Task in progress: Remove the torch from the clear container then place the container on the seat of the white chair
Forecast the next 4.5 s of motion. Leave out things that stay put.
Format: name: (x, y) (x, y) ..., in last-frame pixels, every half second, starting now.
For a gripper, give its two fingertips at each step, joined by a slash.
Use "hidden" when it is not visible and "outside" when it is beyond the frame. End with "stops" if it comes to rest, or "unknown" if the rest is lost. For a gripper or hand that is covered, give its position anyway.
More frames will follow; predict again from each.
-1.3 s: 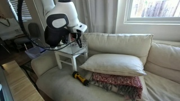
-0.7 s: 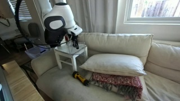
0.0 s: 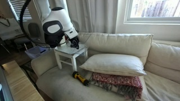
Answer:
clear plastic container: (78, 45) (77, 45) (76, 45) (75, 45) stops
gripper: (78, 49)/(78, 48) (77, 49)/(77, 49) (74, 49)/(74, 48) (72, 49)/(72, 48) (69, 48)/(70, 46) (67, 47)/(71, 41) (71, 43)/(73, 37) (75, 37)/(73, 32) (71, 30)/(65, 27) (67, 27)/(59, 25)

